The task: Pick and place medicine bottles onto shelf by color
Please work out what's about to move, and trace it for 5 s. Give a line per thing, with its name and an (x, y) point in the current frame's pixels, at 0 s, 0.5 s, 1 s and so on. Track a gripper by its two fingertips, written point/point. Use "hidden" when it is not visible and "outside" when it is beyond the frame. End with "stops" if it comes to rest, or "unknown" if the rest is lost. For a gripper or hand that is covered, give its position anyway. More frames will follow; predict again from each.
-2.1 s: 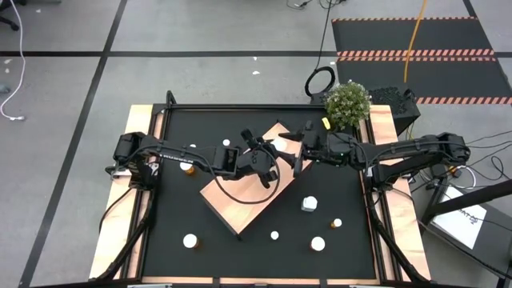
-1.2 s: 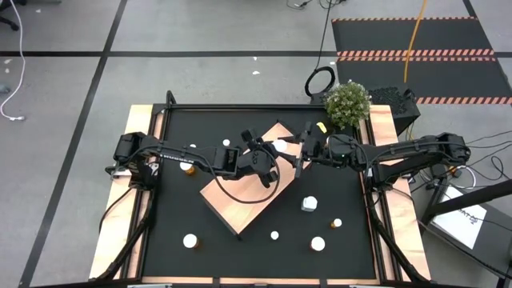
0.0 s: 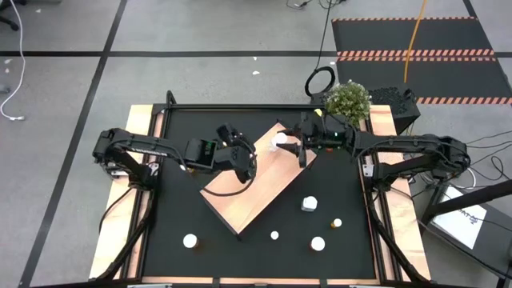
left gripper: (244, 140)/(257, 162) (240, 137)/(254, 160) (239, 139)/(252, 162) (240, 137)/(254, 160) (240, 138)/(254, 161) (240, 138)/(254, 162) (240, 138)/(254, 162) (239, 142)/(252, 164) (238, 149)/(249, 168) (237, 161)/(245, 182) (237, 167)/(245, 188)
right gripper: (278, 132)/(275, 145) (274, 123)/(272, 135) (271, 126)/(270, 138) (271, 126)/(269, 138) (270, 126)/(269, 139) (270, 126)/(268, 139) (271, 122)/(269, 137) (282, 135)/(282, 154) (300, 163)/(302, 186) (306, 187)/(306, 207) (306, 193)/(304, 211)

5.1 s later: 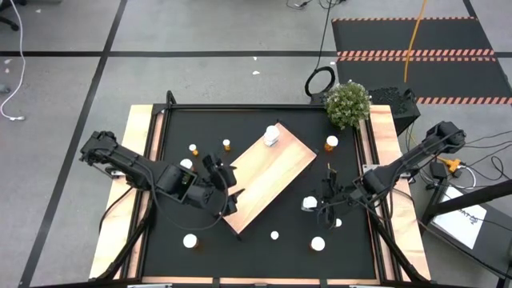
white medicine bottle: (309, 204) (309, 204) (309, 204) (305, 205) (300, 200) (294, 188) (287, 181) (283, 179) (282, 178) (282, 180) (282, 186)
left gripper: (237, 167)/(245, 189) (239, 168)/(246, 190) (240, 168)/(246, 190) (248, 171)/(256, 193) (265, 178)/(271, 201) (275, 179)/(281, 201) (275, 171)/(285, 193) (275, 169)/(284, 188) (275, 170)/(282, 187) (275, 171)/(281, 189) (276, 177)/(281, 197)
right gripper: (306, 193)/(303, 210) (307, 194)/(306, 210) (309, 196)/(308, 210) (307, 195)/(307, 209) (305, 190)/(305, 204) (301, 179)/(301, 193) (295, 172)/(294, 186) (291, 170)/(289, 184) (290, 169)/(289, 184) (290, 170)/(289, 187) (292, 176)/(293, 199)

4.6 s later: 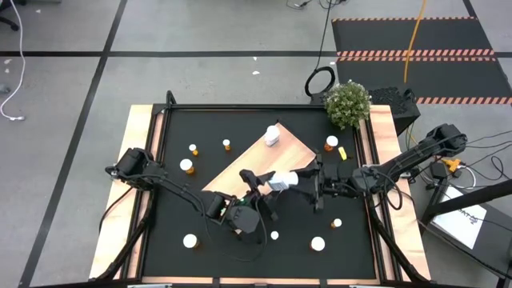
white medicine bottle: (282, 180) (282, 188) (281, 206) (279, 219) (276, 231) (272, 236) (271, 235) (271, 234) (272, 234) (276, 231) (277, 219)
left gripper: (275, 171)/(281, 190) (277, 178)/(281, 198) (278, 196)/(278, 215) (279, 209)/(274, 228) (278, 221)/(269, 239) (274, 226)/(264, 243) (274, 226)/(263, 242) (274, 225)/(263, 242) (277, 222)/(262, 244) (277, 211)/(263, 238) (261, 191)/(257, 218)
right gripper: (290, 170)/(289, 187) (293, 177)/(294, 202) (293, 182)/(296, 209) (299, 195)/(304, 223) (301, 208)/(307, 236) (286, 220)/(293, 248) (277, 224)/(282, 248) (273, 230)/(280, 247) (273, 231)/(279, 247) (275, 227)/(282, 242) (277, 213)/(282, 228)

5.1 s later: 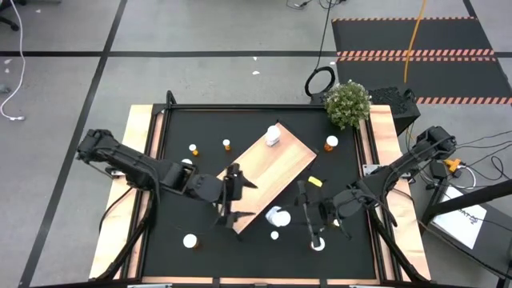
white medicine bottle: (278, 217) (284, 181) (286, 155) stops
left gripper: (258, 187)/(256, 214) (228, 165)/(234, 187) (223, 155)/(230, 178) (223, 145)/(230, 166) stops
right gripper: (277, 210)/(282, 226) (280, 173)/(285, 188) (284, 146)/(286, 160) (286, 143)/(289, 157) (286, 144)/(289, 158) (285, 143)/(289, 157) (285, 143)/(288, 156) (285, 142)/(288, 156) (285, 141)/(289, 155) (292, 134)/(293, 149) (306, 133)/(302, 150)

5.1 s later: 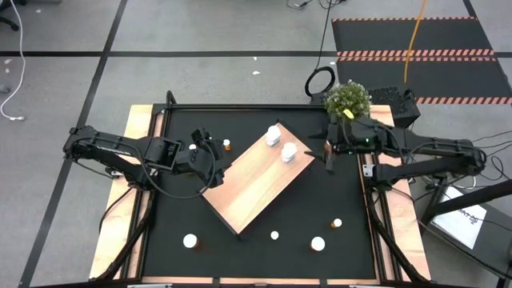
left gripper: (224, 143)/(232, 164) (214, 146)/(222, 168) (184, 147)/(195, 166) (180, 154)/(193, 171) (177, 156)/(190, 174) (179, 156)/(192, 173) stops
right gripper: (308, 136)/(304, 153) (307, 158)/(314, 177) (308, 170)/(313, 188) (309, 172)/(311, 190) (312, 178)/(314, 197) stops

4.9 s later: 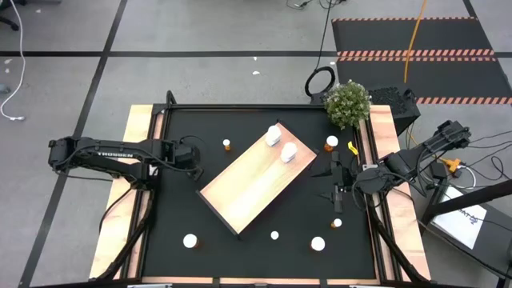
amber bottle with white cap: hidden hidden hidden hidden hidden hidden (196, 153) (214, 143) (242, 144) hidden hidden
left gripper: (182, 158)/(195, 174) (182, 158)/(194, 173) (183, 160)/(193, 172) (184, 161)/(192, 171) (184, 159)/(192, 169) (186, 154)/(194, 165) (190, 147)/(198, 158) (210, 138)/(217, 149) (238, 139)/(245, 150) (246, 143)/(252, 154) (253, 147)/(259, 158)

